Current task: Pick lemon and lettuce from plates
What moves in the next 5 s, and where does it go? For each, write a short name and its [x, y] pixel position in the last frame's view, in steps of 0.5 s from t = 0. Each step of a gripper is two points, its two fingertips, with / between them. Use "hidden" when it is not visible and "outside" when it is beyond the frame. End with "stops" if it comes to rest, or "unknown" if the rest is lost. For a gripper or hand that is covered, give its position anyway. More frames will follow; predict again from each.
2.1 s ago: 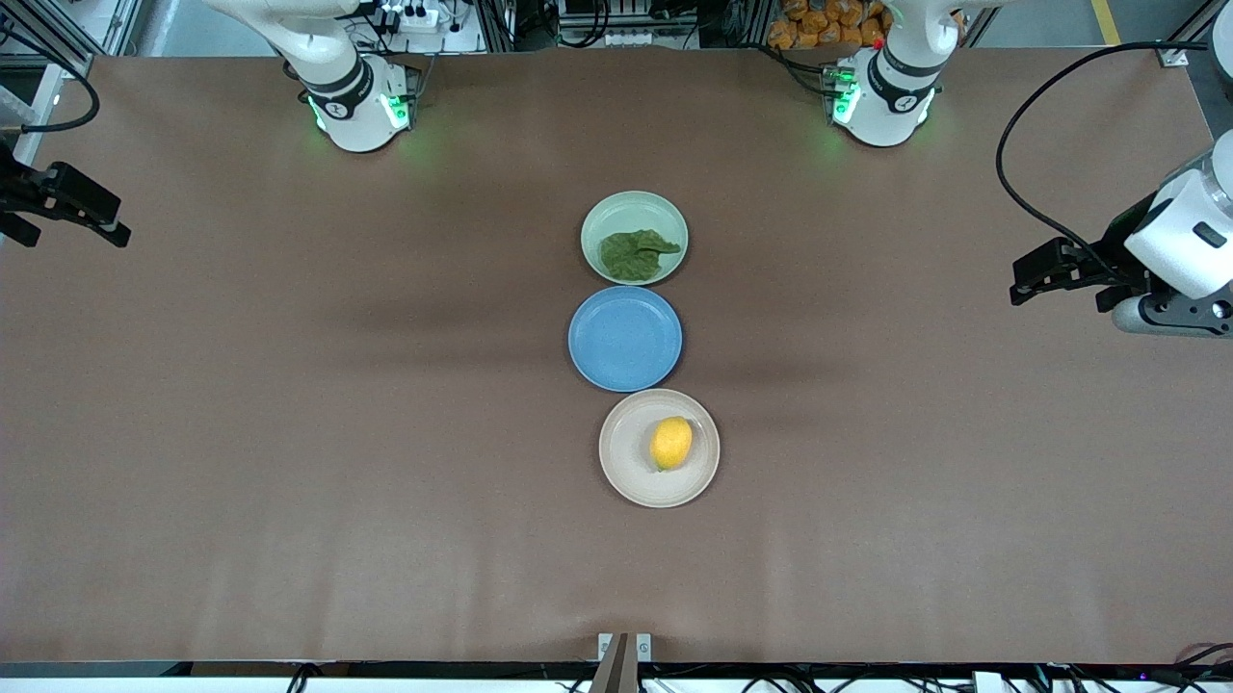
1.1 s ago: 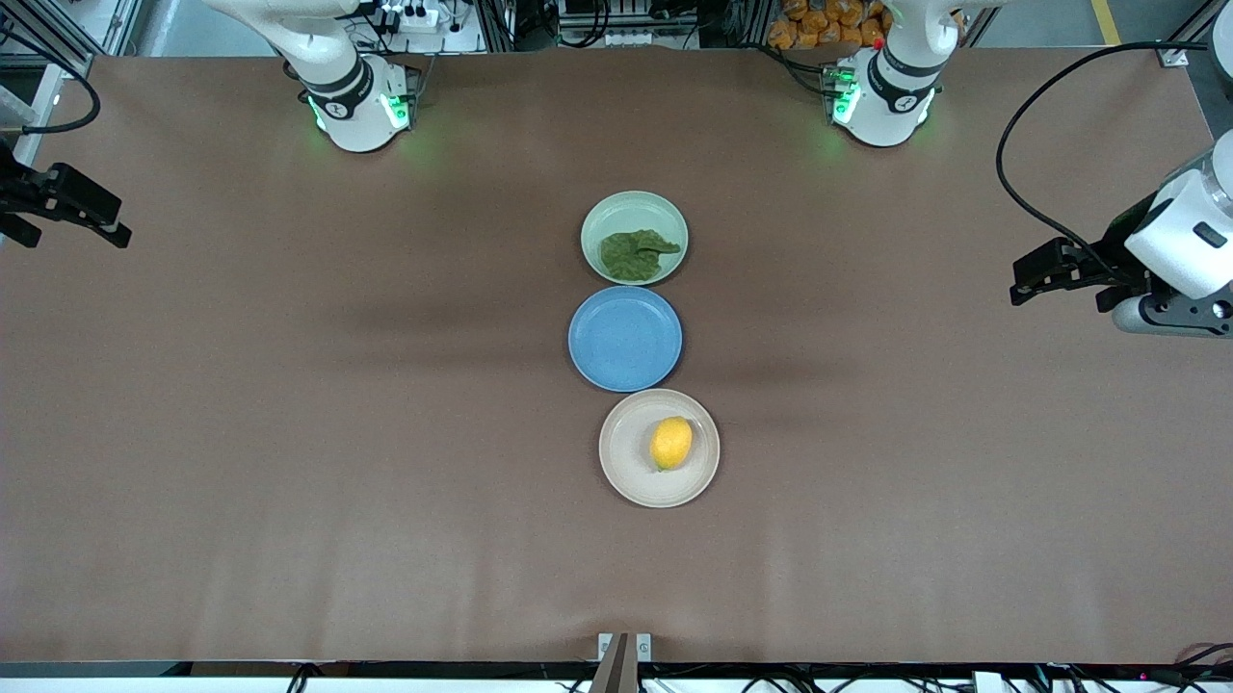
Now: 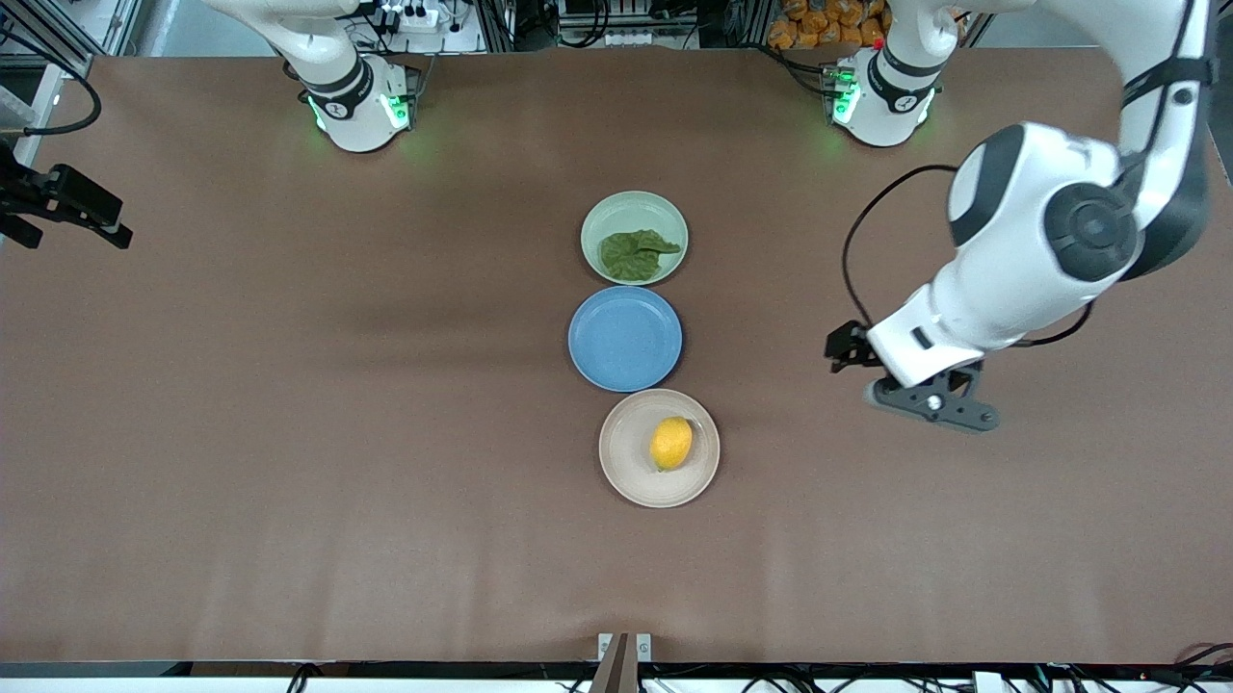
robot's left gripper: [833, 369]/[900, 386] [740, 409]/[801, 422] [689, 431]/[744, 445] [655, 437]/[708, 449] [642, 439]/[693, 451] [642, 441]/[691, 452] [641, 444]/[690, 455] [641, 445]/[689, 456] [651, 452]/[683, 460] [652, 452]/[684, 459] [665, 452]/[697, 458]
robot's right gripper: [42, 241]/[126, 241] [63, 241]/[145, 239] [138, 242]/[216, 243] [207, 249]/[281, 255] [267, 258]/[340, 263] [308, 259]/[380, 265] [323, 266]/[393, 275] [366, 259]/[434, 272] stops

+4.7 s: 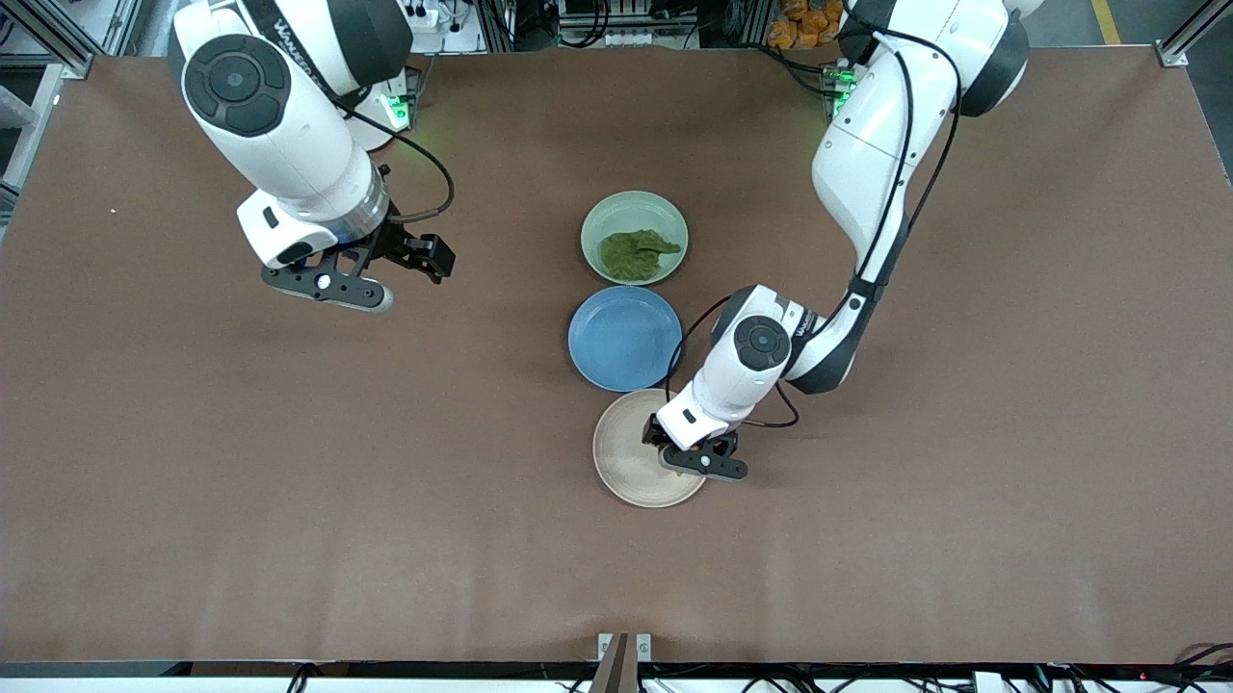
yellow lemon: [680, 449] [697, 445] [740, 445] [832, 438] [884, 432] [920, 426] [908, 423] [899, 422] [895, 422] stops
robot's left gripper: [657, 452]/[689, 459] [672, 453]/[705, 459] [715, 454]/[749, 459] [803, 445]/[839, 451] [870, 439]/[907, 442] [886, 431]/[921, 432] [879, 424]/[912, 425] [872, 425]/[903, 426] [866, 431]/[913, 433] [875, 433]/[927, 435] [898, 433]/[954, 435]
robot's right gripper: [370, 262]/[437, 276] [370, 262]/[437, 276] [417, 250]/[484, 263] [500, 240]/[561, 253] [555, 258]/[608, 274] [566, 253]/[615, 269] [586, 258]/[631, 275] [606, 239]/[650, 252] [622, 228]/[665, 241] stops

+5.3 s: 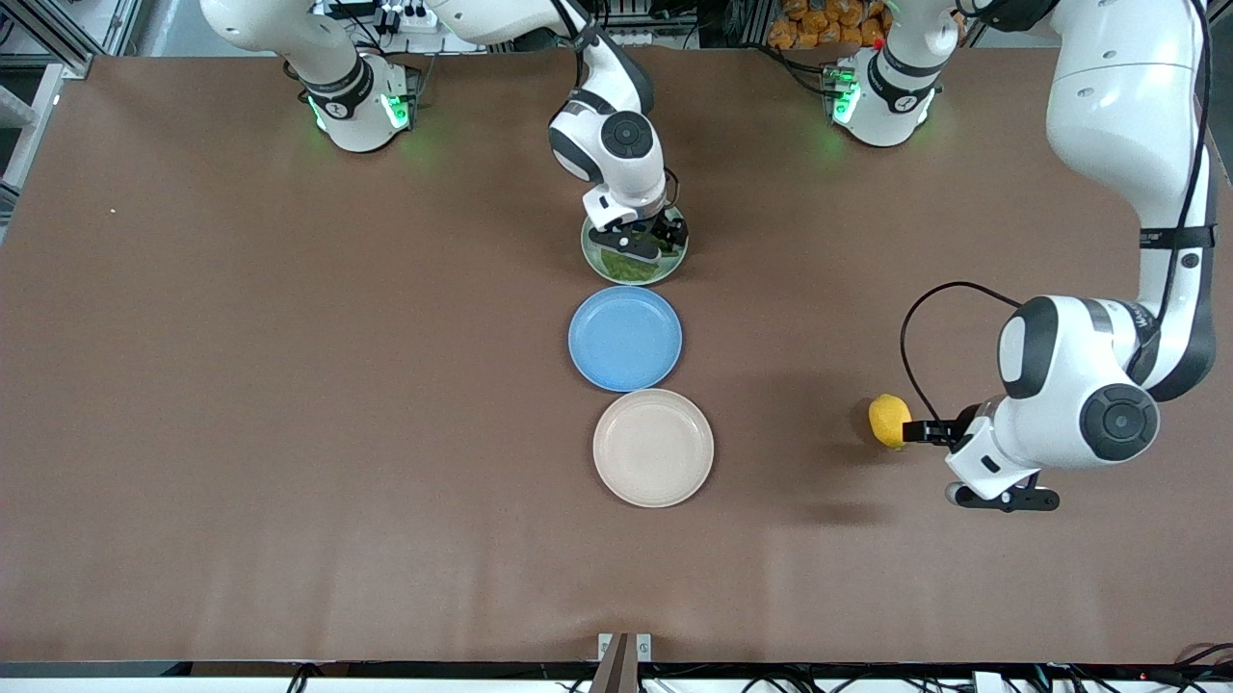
green lettuce leaf: [636, 254] [639, 256] [621, 272] [587, 300] [521, 340] [438, 384] [381, 406] [338, 416] [295, 425] [285, 427] [285, 427]
robot's left gripper: [910, 435]/[968, 437] [932, 431]/[994, 432] [963, 396]/[1030, 396] [985, 339]/[1059, 341] [1006, 319]/[1085, 321] [1025, 299]/[1107, 301] [1023, 295]/[1105, 297] stops
robot's right gripper: [628, 234]/[670, 246] [645, 242]/[660, 246] [645, 259]/[647, 260] [607, 282]/[609, 282] [544, 326]/[546, 326] [459, 368]/[460, 368] [345, 397]/[347, 397] [281, 399]/[291, 400] [261, 399]/[307, 399] [250, 377]/[300, 377] [262, 329]/[313, 330]

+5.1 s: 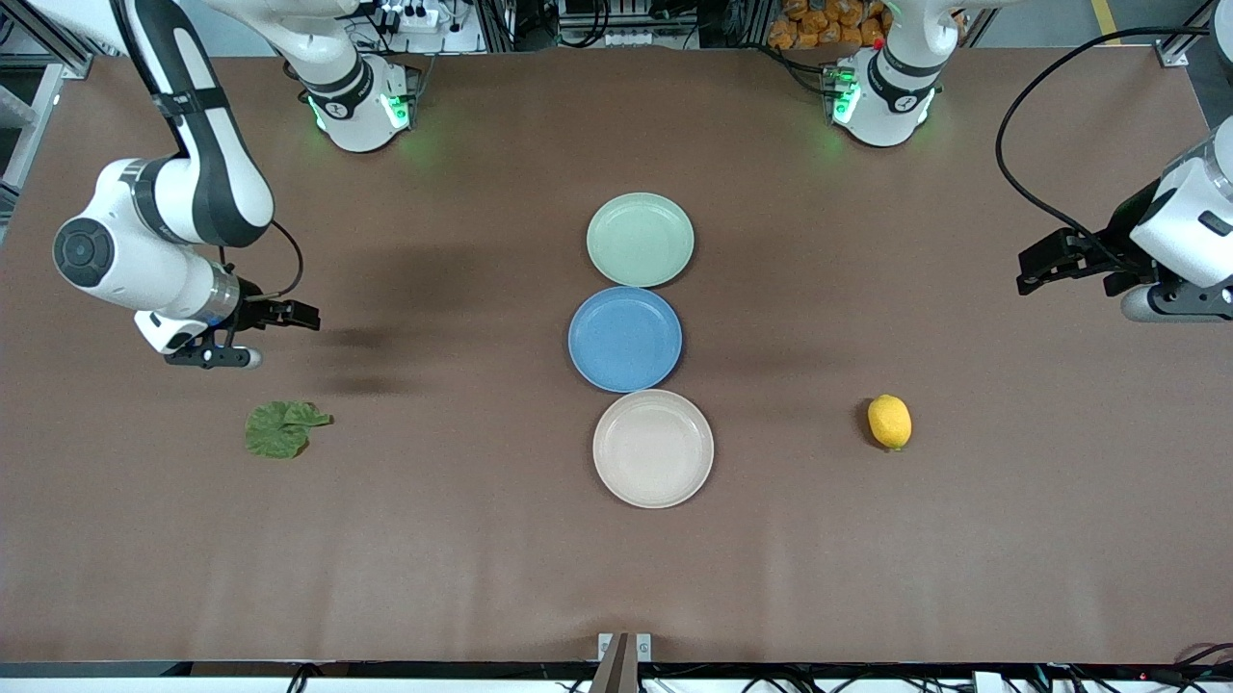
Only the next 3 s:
robot's right gripper: [263, 325]/[314, 326] [282, 310]/[332, 313] [250, 318]/[302, 323] [193, 316]/[252, 321] [103, 281]/[176, 286] [49, 230]/[130, 236] [51, 209]/[134, 212]

